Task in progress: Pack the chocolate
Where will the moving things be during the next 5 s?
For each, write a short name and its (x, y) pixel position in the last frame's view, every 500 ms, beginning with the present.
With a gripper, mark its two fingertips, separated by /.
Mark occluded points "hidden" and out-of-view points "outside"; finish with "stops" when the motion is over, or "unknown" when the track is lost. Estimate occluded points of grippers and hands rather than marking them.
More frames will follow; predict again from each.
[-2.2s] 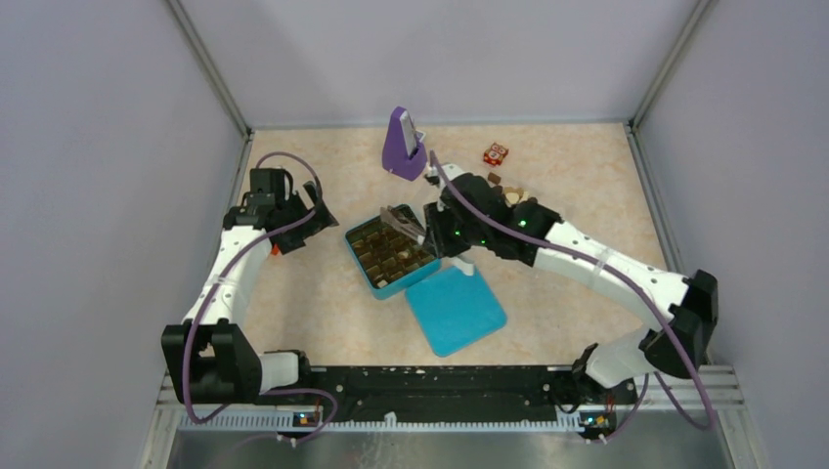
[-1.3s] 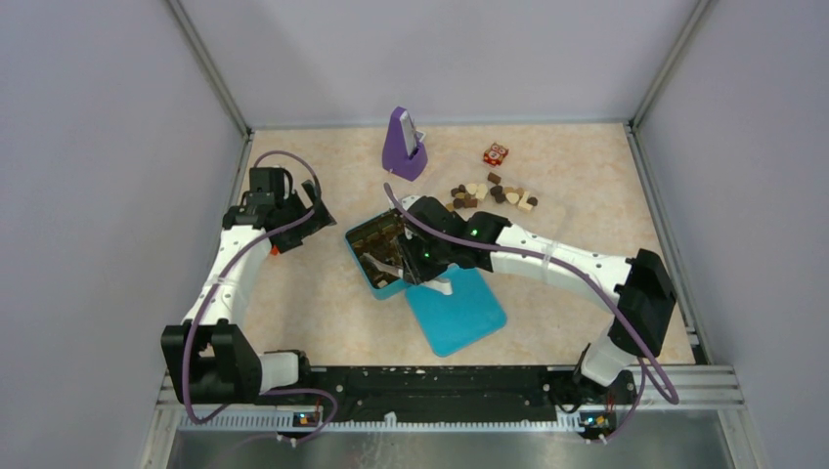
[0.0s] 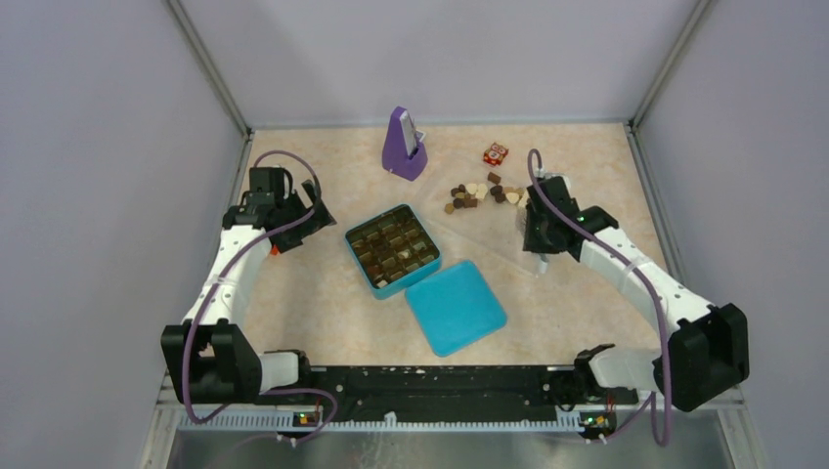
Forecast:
metal tongs: (534, 233) (537, 236) (529, 236) (526, 235) (527, 234) (483, 230) (418, 254) (400, 263) (411, 261) (431, 271) (449, 285)
white chocolate piece: (525, 205) (522, 203) (518, 201) (513, 199) (511, 197) (456, 194) hidden hidden hidden hidden hidden
robot's right gripper: (528, 244)/(537, 245) (533, 245)/(545, 246) (525, 240)/(537, 240) (523, 239)/(535, 238) (527, 239)/(532, 239) (489, 233)/(494, 231) (413, 266)/(417, 263) (401, 265)/(405, 262) (405, 265)/(410, 262) (434, 275)/(438, 272) (449, 289)/(453, 286)

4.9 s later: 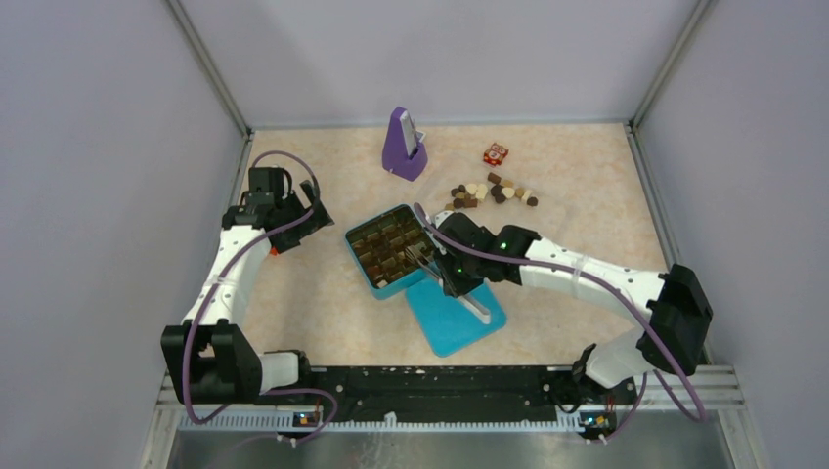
metal tongs: (448, 284) (451, 287) (454, 287) (456, 283) (538, 252) (575, 263) (593, 288) (597, 294) stops
robot's left gripper: (300, 241)/(331, 222) (300, 241)/(331, 221) (300, 241)/(331, 221) (301, 241)/(332, 221) (302, 241)/(333, 221) (302, 241)/(333, 221) (303, 240)/(334, 222) (361, 283)/(392, 280) (386, 333)/(416, 332) (407, 331)/(435, 326) (420, 325)/(445, 317)
robot's right gripper: (449, 289)/(453, 286) (449, 291)/(454, 288) (450, 290)/(458, 286) (451, 287)/(458, 283) (534, 240)/(542, 241) (585, 275)/(592, 279) (569, 265)/(598, 283) (494, 254)/(524, 261) (477, 282)/(504, 288) (476, 290)/(502, 296) (474, 298)/(497, 307)

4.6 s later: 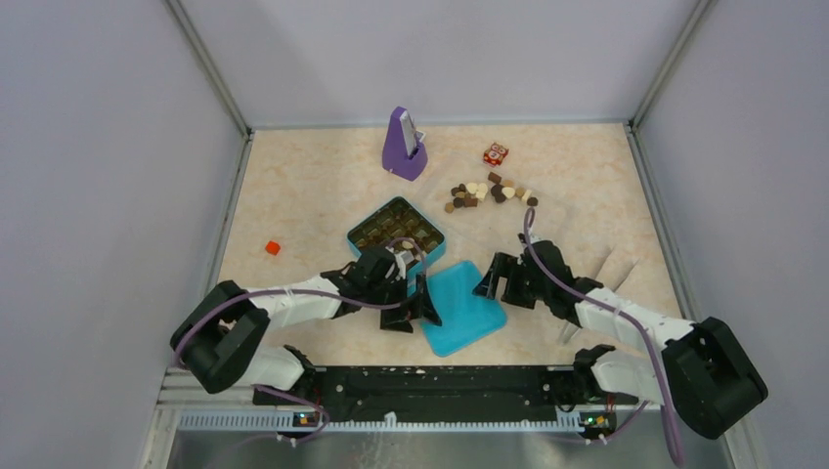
blue square lid: (455, 308) (456, 308) (456, 308) (456, 308) (456, 308) (456, 300) (460, 298) (449, 287) (418, 242) (390, 215) (389, 215)
robot's left gripper: (414, 329)/(440, 322) (417, 324)/(443, 316) (409, 310)/(435, 303) (403, 319)/(434, 312) (418, 316)/(448, 308) (425, 302)/(449, 297) (440, 299)/(452, 296) (451, 293)/(454, 292) (416, 245)/(419, 244) (383, 208)/(384, 206) (383, 216)/(384, 214)
robot's right gripper: (475, 291)/(500, 297) (473, 300)/(496, 310) (474, 296)/(497, 306) (482, 292)/(509, 301) (470, 295)/(494, 304) (468, 297)/(491, 306) (470, 300)/(492, 311) (475, 299)/(498, 309) (492, 245)/(521, 253) (480, 244)/(510, 250) (449, 218)/(476, 223)

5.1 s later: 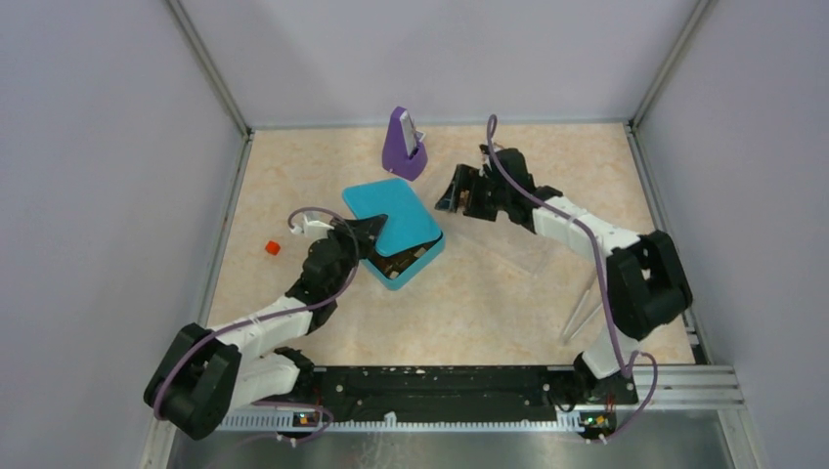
blue square lid: (391, 216) (392, 223) (388, 227) (385, 231) (382, 231) (381, 235) (383, 240) (384, 245) (390, 252) (381, 248) (381, 249)
blue chocolate box with compartments: (395, 241) (395, 241) (395, 241) (394, 244) (391, 248) (386, 254) stops
white chocolate piece: (421, 253) (421, 253) hidden hidden (414, 261) (404, 272) hidden hidden hidden hidden hidden
robot's left gripper: (383, 217)/(384, 214) (385, 224)/(386, 221) (383, 228)/(384, 226) (379, 232)/(380, 230) (377, 233)/(377, 231) (373, 241)/(373, 239) (373, 252)/(374, 250) (373, 247)/(374, 245) (382, 254)/(382, 252) (372, 252)/(372, 250) (371, 254)/(372, 252)
robot's right gripper: (438, 206)/(463, 212) (424, 201)/(446, 208) (416, 205)/(435, 213) (412, 221)/(431, 229) (415, 231)/(433, 241) (411, 233)/(426, 245) stops

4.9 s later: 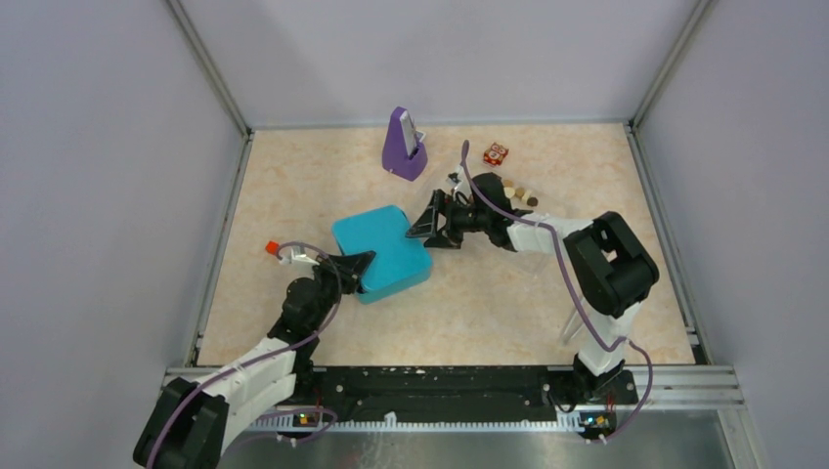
robot's left gripper: (371, 253)/(372, 251) (365, 265)/(370, 256) (360, 266)/(374, 250) (351, 267)/(373, 250) (350, 268)/(374, 249) (348, 267)/(374, 250) (338, 277)/(369, 262) (340, 273)/(370, 258) (344, 251)/(374, 236) (351, 249)/(380, 233) (352, 247)/(381, 231)
robot's right gripper: (406, 235)/(423, 244) (402, 234)/(419, 242) (401, 235)/(417, 243) (401, 235)/(418, 243) (401, 235)/(418, 244) (401, 237)/(417, 244) (401, 237)/(417, 245) (400, 237)/(417, 244) (401, 236)/(418, 244) (406, 236)/(427, 240) (414, 226)/(437, 230)

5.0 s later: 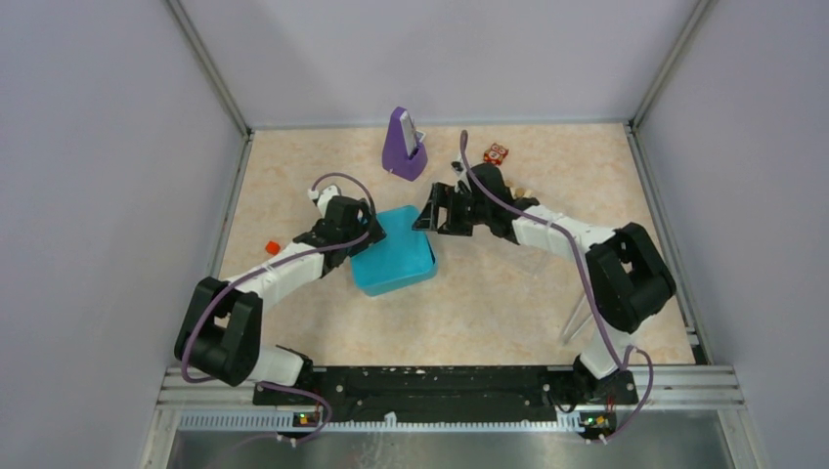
robot's left gripper: (352, 247)/(381, 231) (354, 246)/(383, 229) (356, 246)/(385, 229) (355, 250)/(385, 234) (352, 238)/(384, 223) (357, 238)/(388, 225) (360, 229)/(391, 215) (361, 224)/(388, 214) (351, 204)/(380, 195) (357, 215)/(383, 209) (346, 186)/(376, 178)
robot's right gripper: (413, 227)/(437, 231) (410, 244)/(431, 248) (419, 246)/(439, 250) (425, 240)/(442, 243) (434, 234)/(452, 237) (442, 240)/(462, 242) (414, 190)/(417, 190) (408, 216)/(409, 216) (408, 190)/(411, 190) (413, 211)/(416, 211) (419, 190)/(423, 190)

